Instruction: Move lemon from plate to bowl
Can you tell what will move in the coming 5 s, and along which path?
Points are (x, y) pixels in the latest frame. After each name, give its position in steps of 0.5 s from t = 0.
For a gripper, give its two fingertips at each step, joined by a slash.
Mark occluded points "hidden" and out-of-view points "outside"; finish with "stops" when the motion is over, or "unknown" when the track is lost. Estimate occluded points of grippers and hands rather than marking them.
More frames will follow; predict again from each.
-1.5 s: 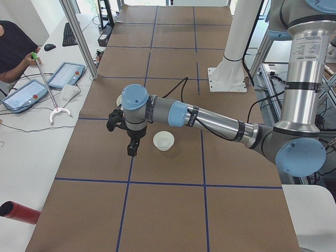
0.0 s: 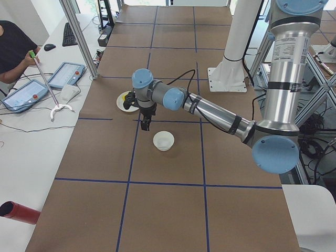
yellow lemon: (129, 98) (129, 98) (129, 98) (129, 98) (129, 98) (131, 101) (138, 107) (145, 113) (152, 124) (159, 135) (164, 142)
black robot gripper: (145, 131)/(147, 128) (144, 102)/(146, 99) (136, 100)/(138, 97) (127, 100)/(129, 97) (125, 102)/(128, 98) (127, 106)/(130, 101) (136, 112)/(138, 107) (144, 118)/(146, 113) (150, 129)/(152, 123) (156, 139)/(159, 133) (159, 147)/(162, 142)

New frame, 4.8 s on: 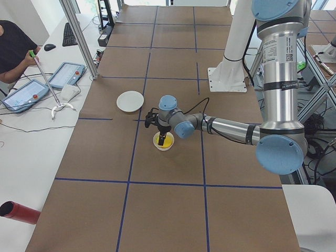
black robot gripper: (161, 145)/(163, 140) (157, 150)/(159, 145) (142, 165)/(145, 160) (128, 180)/(130, 175) (133, 184)/(135, 179) (136, 186)/(139, 181) stops

